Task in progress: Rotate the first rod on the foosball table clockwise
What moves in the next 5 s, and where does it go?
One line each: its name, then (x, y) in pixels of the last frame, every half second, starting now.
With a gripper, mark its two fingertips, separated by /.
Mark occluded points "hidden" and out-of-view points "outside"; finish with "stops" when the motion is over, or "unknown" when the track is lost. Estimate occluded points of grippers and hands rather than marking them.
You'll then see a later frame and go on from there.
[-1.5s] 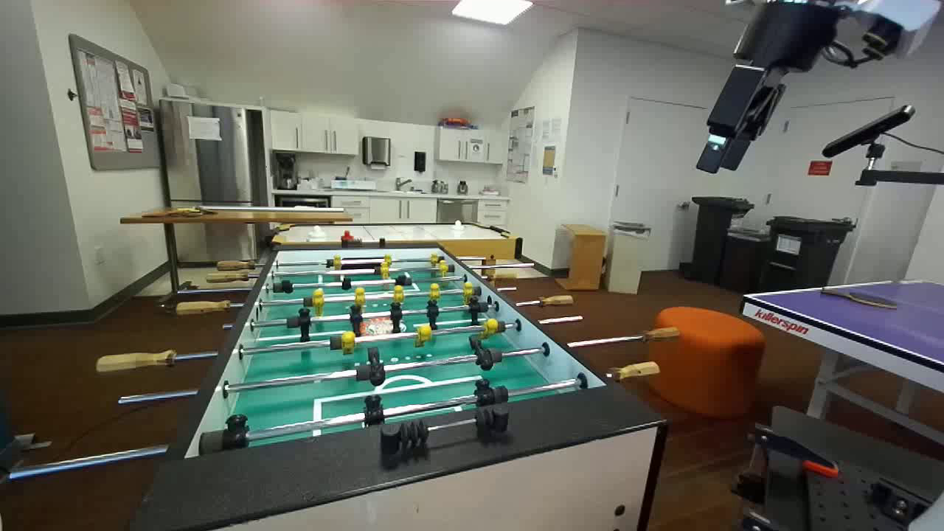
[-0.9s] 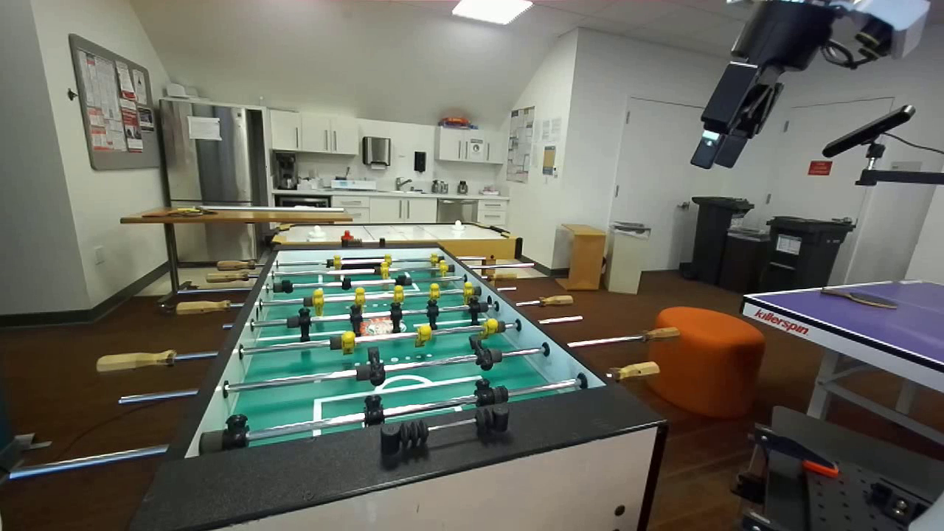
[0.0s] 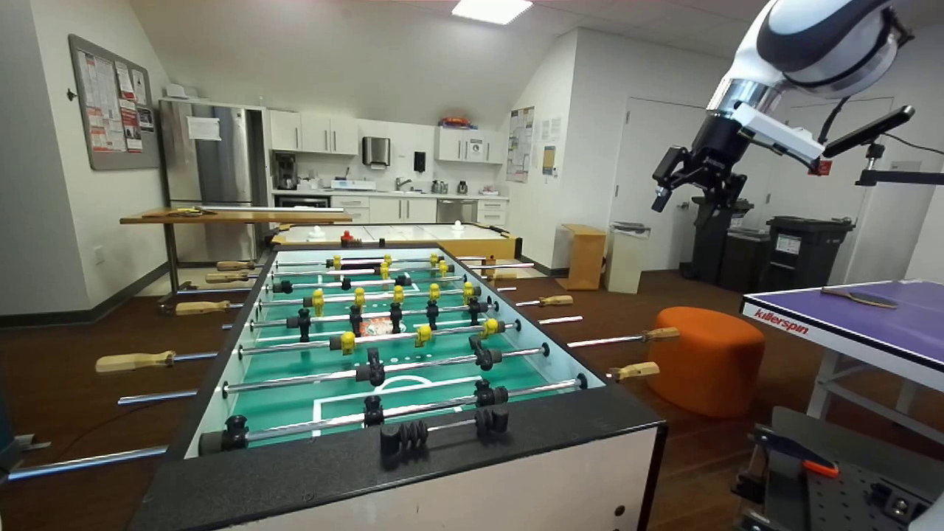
gripper: (695, 226)/(657, 211) (691, 242)/(652, 228) (689, 258)/(653, 232) (695, 285)/(663, 251) (690, 303)/(658, 270) (689, 312)/(662, 278) (704, 344)/(682, 308) (695, 349)/(676, 313) (684, 370)/(677, 336) (677, 381)/(671, 348) (671, 391)/(665, 356)

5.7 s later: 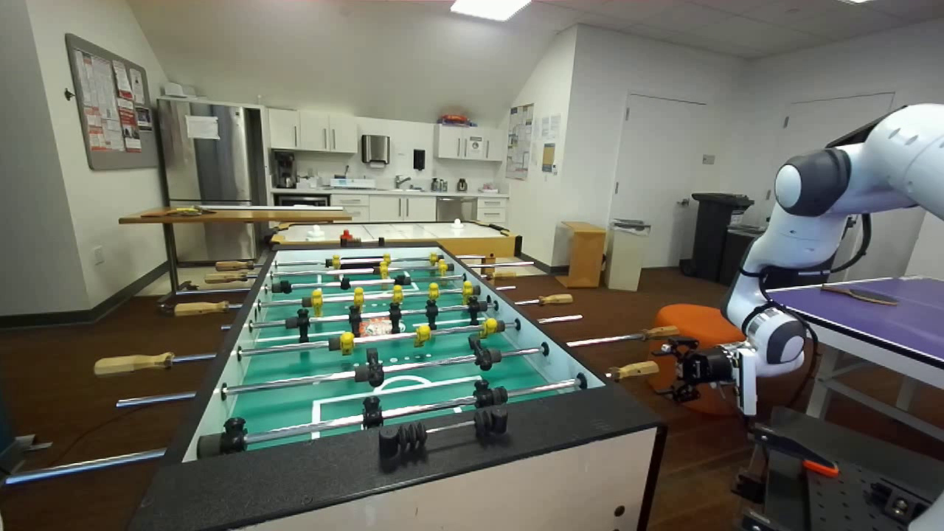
gripper: (657, 393)/(655, 358) (654, 388)/(653, 353) (646, 386)/(647, 351) (638, 383)/(638, 358) (636, 380)/(636, 364) (637, 381)/(636, 365) (640, 382)/(635, 365) stops

